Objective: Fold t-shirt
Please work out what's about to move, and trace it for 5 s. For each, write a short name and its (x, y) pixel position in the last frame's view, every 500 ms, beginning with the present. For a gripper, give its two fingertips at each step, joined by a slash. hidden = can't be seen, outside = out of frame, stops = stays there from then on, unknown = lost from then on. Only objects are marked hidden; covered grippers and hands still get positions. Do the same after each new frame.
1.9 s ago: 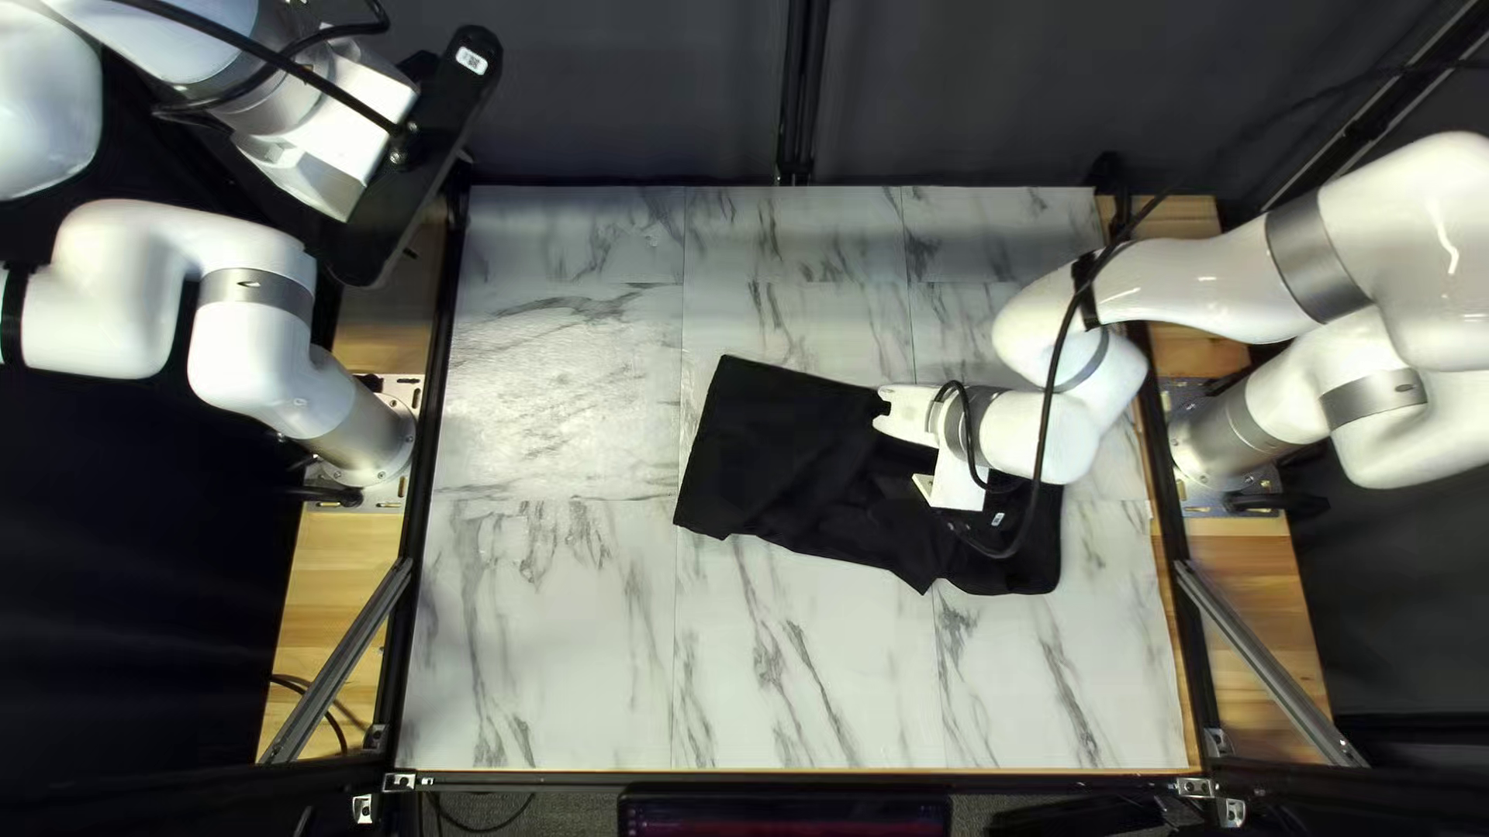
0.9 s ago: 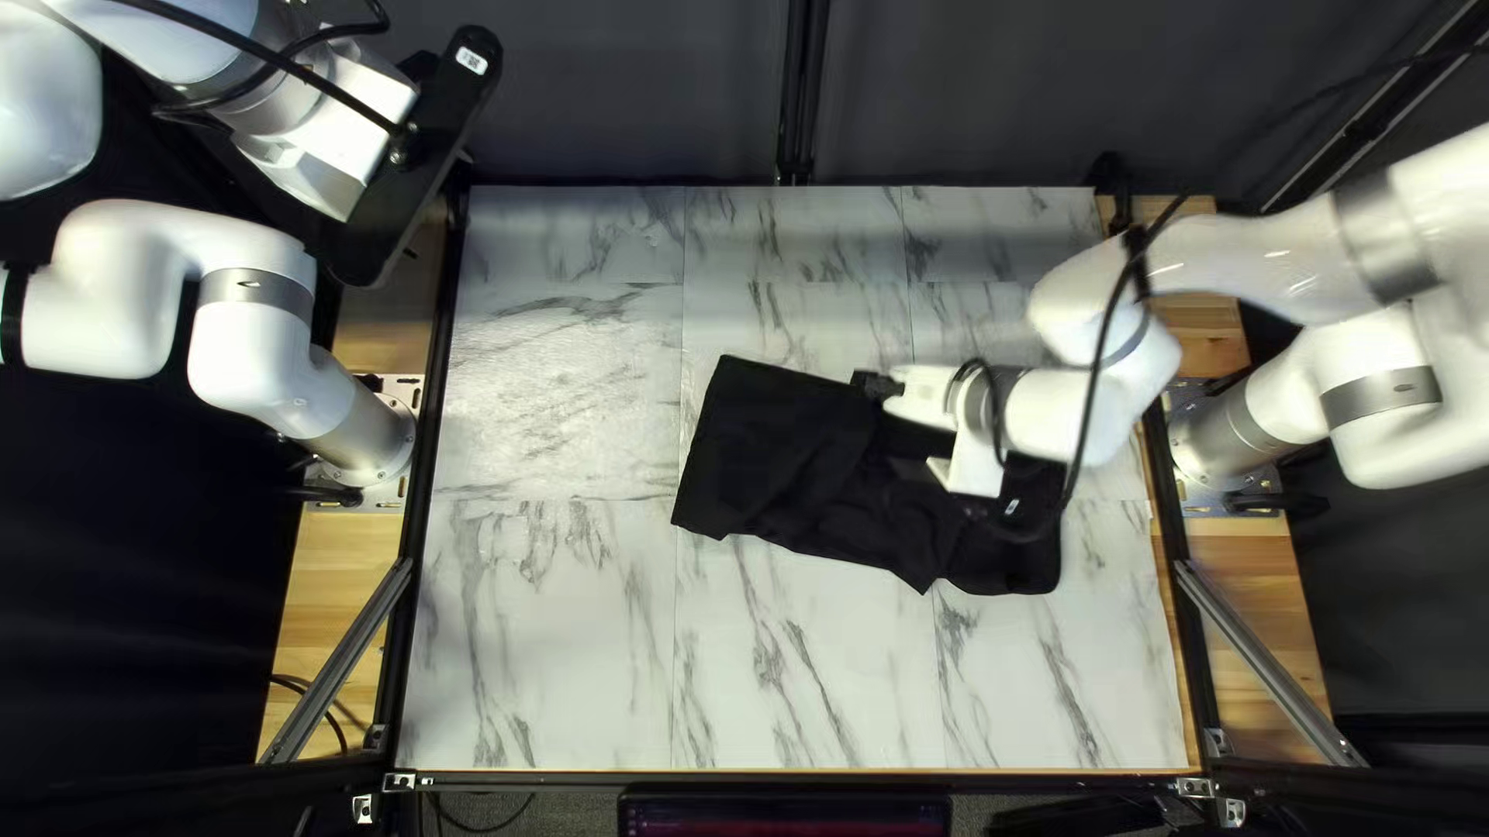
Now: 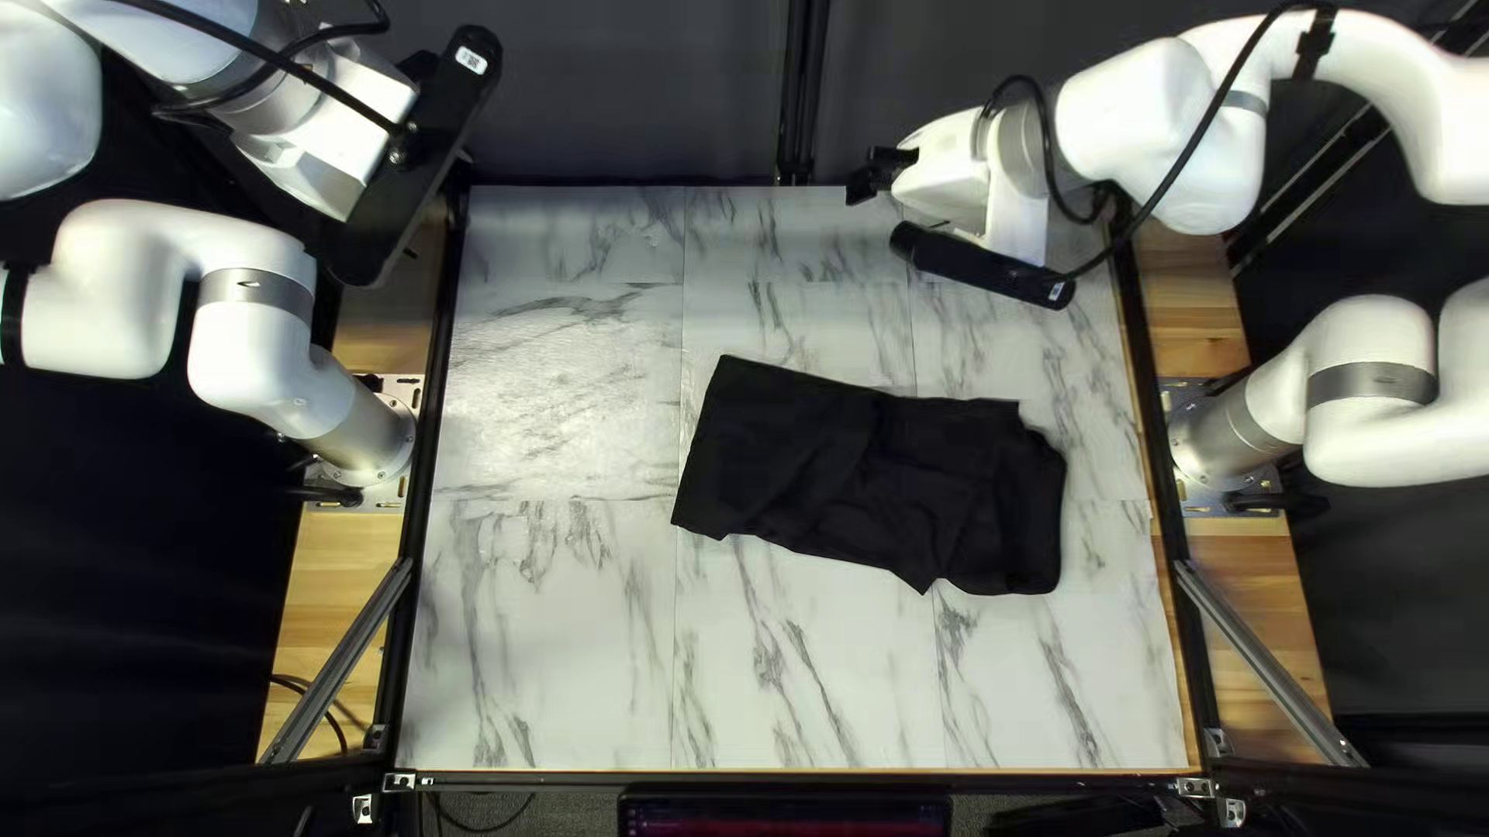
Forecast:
left gripper: (442, 153)/(386, 251) (442, 153)/(386, 251) (442, 153)/(386, 251) (442, 153)/(386, 251) (442, 153)/(386, 251) (442, 153)/(386, 251) (442, 153)/(386, 251) (442, 153)/(386, 251) (442, 153)/(386, 251) (457, 172)/(397, 272) (608, 320)/(561, 434)
right gripper: (849, 181)/(849, 202) (825, 237)/(840, 267) (803, 270)/(859, 342) (916, 320)/(967, 405) (1011, 359)/(1057, 455) (1047, 361)/(1089, 460) (1083, 364)/(1122, 465) (1103, 365)/(1140, 467) stops

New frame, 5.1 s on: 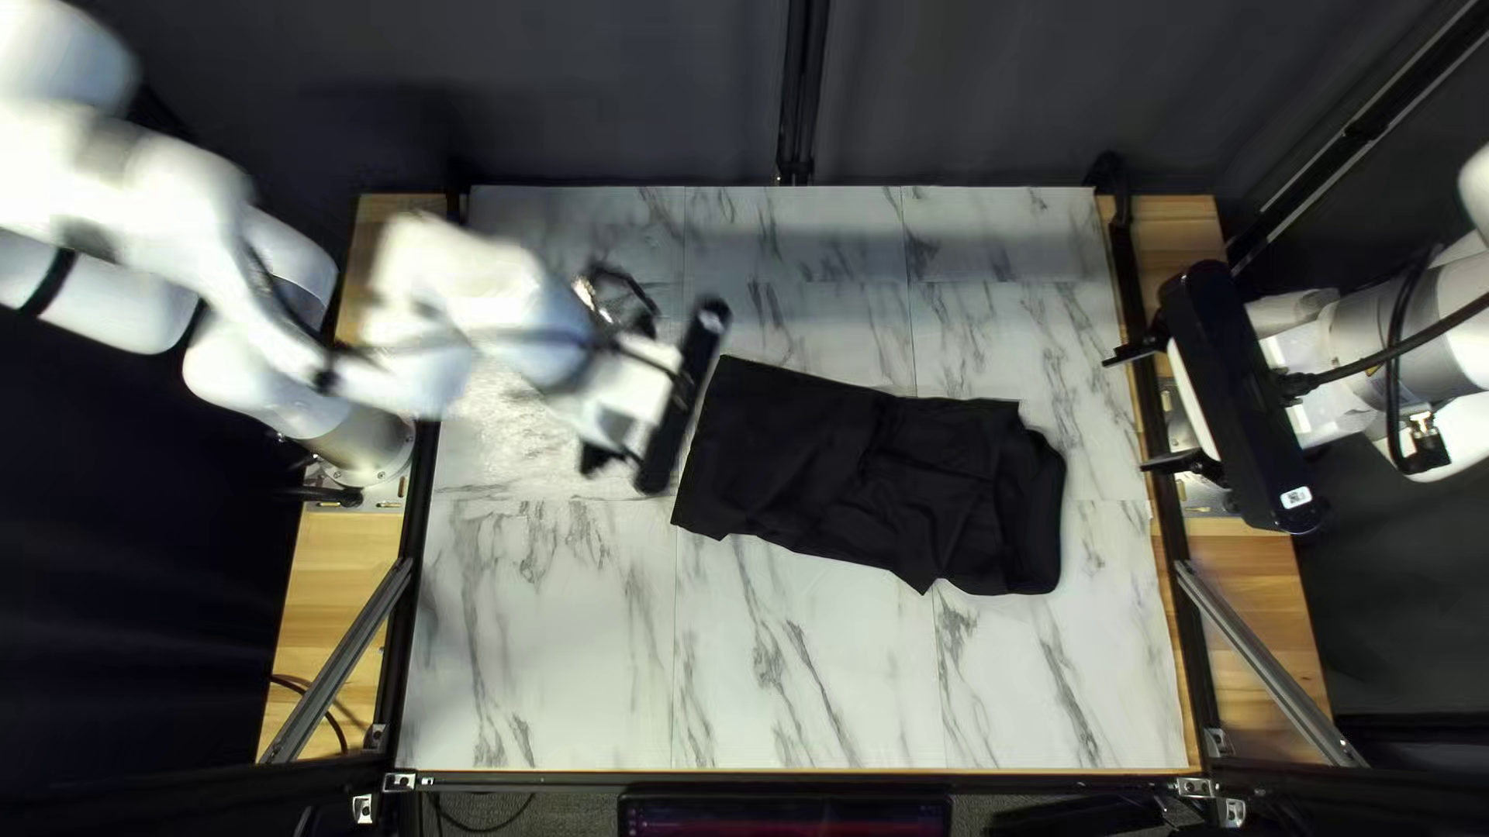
left gripper: (637, 349)/(593, 465) (669, 398)/(634, 510) (704, 471)/(689, 574) (723, 492)/(702, 581) (705, 497)/(691, 551) (685, 502)/(680, 520) (667, 475)/(662, 524) (648, 447)/(644, 529) (626, 402)/(619, 522) (589, 275)/(569, 380) (582, 221)/(604, 249)

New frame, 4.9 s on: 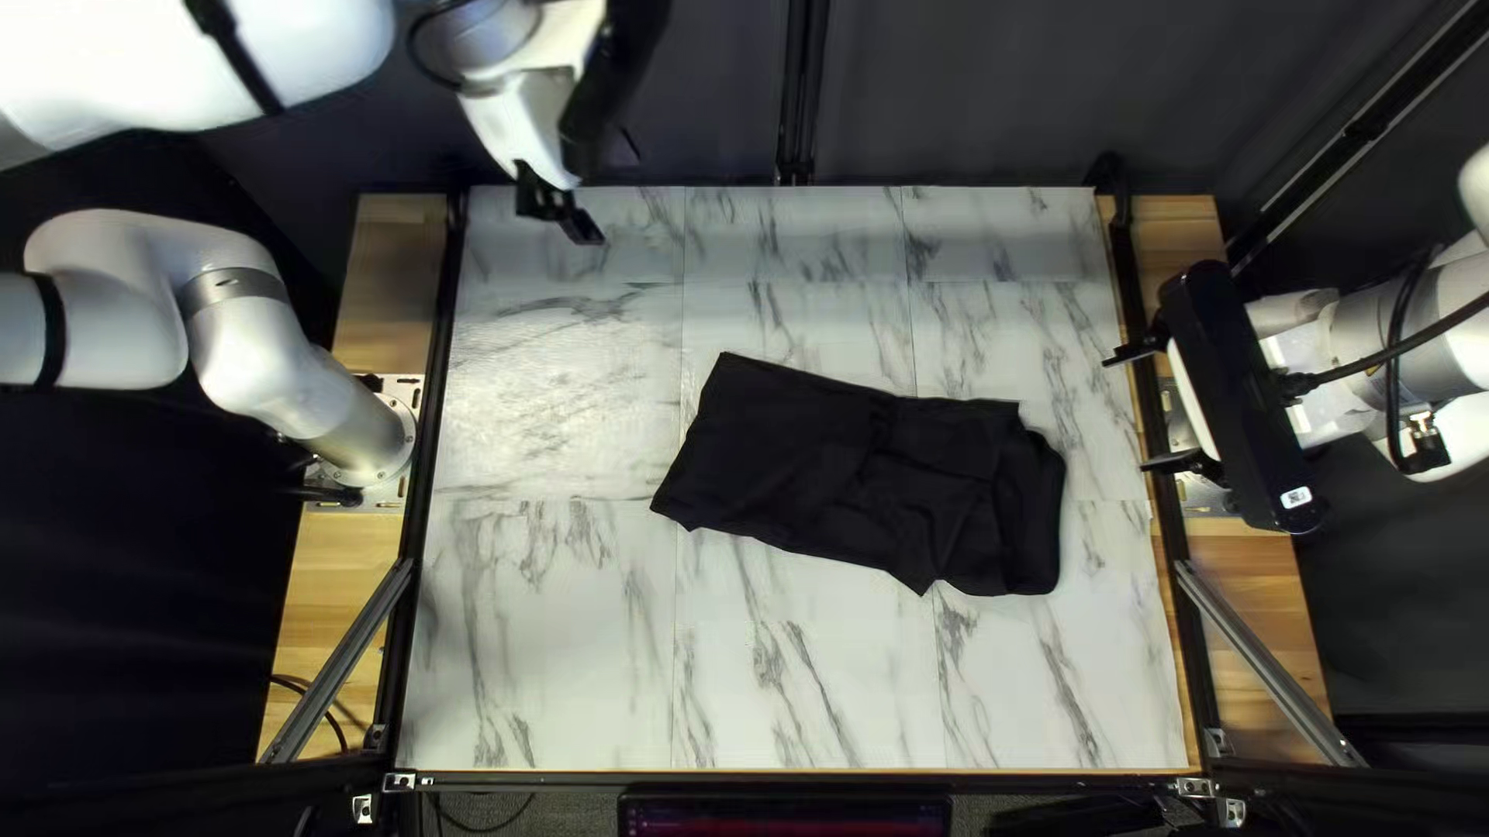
left gripper: (572, 214)/(598, 242) (631, 256)/(638, 284) (689, 298)/(678, 326) (747, 340)/(717, 368) (748, 347)/(719, 374) (748, 352)/(719, 379) (745, 357)/(719, 384) (736, 367)/(716, 385) (727, 376)/(714, 386) (723, 367)/(713, 375) (718, 360)/(708, 368)

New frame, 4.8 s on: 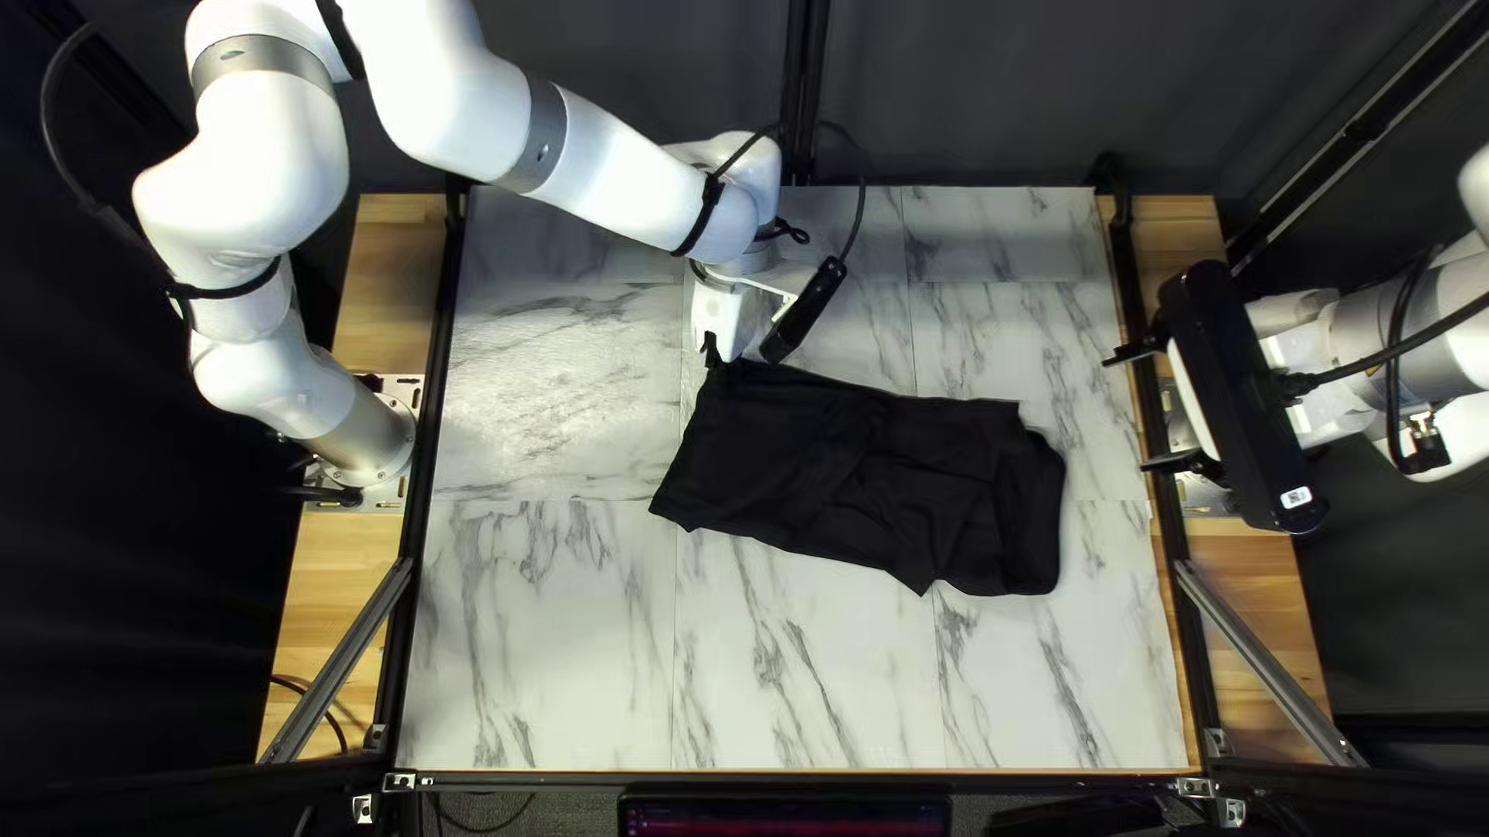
left gripper: (721, 360)/(712, 367) (713, 359)/(699, 370) (714, 359)/(696, 374) (732, 360)/(707, 378) (727, 376)/(712, 389) (717, 366)/(705, 374) (703, 354)/(694, 358) (686, 346)/(674, 352) (684, 344)/(660, 362) (710, 374)/(675, 428) (752, 429)/(719, 532)

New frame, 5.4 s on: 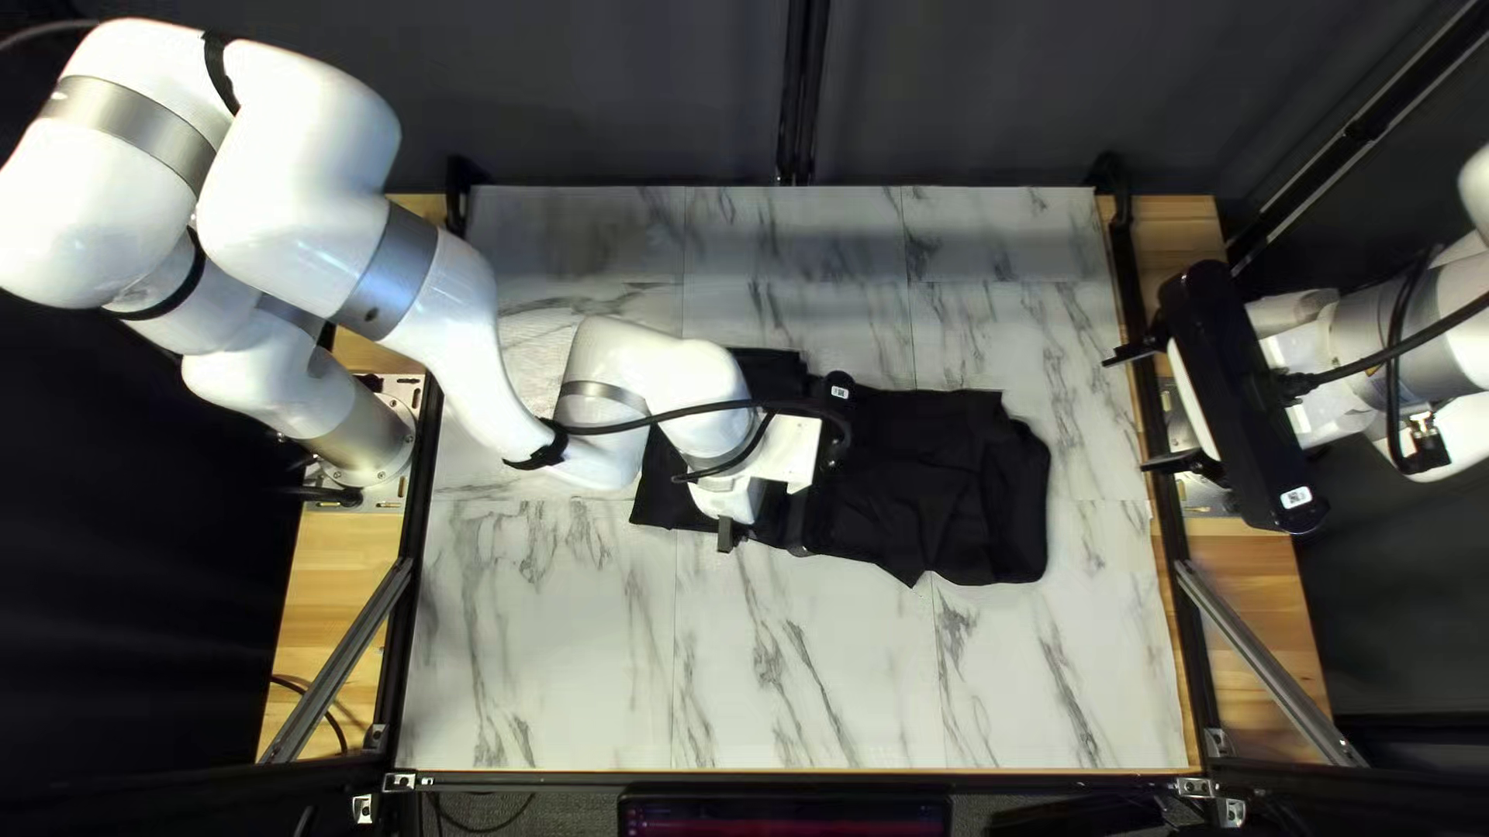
left gripper: (756, 446)/(726, 549) (776, 462)/(764, 571) (768, 478)/(763, 587) (759, 479)/(754, 586) (759, 485)/(756, 555) (767, 503)/(767, 523) (771, 490)/(770, 544) (751, 458)/(748, 563) (721, 434)/(718, 543) (709, 414)/(705, 523) (709, 403)/(704, 512)

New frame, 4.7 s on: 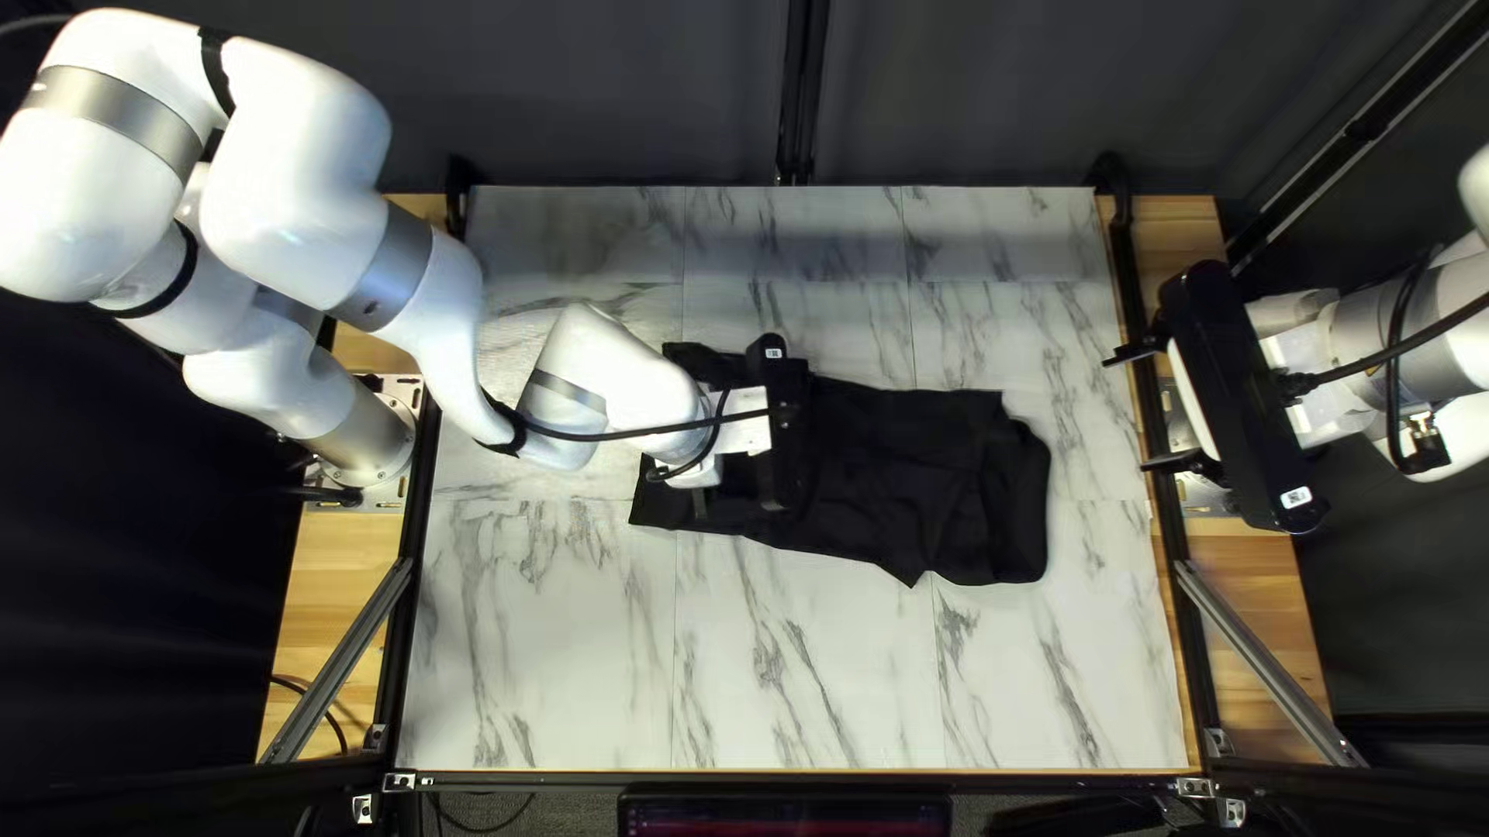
left gripper: (705, 407)/(700, 516) (716, 411)/(712, 520) (746, 451)/(740, 558) (751, 448)/(745, 556) (761, 450)/(755, 559) (737, 443)/(727, 558) (709, 426)/(699, 537) (694, 410)/(685, 518) (691, 386)/(684, 495) (677, 377)/(670, 487) (663, 365)/(652, 482)

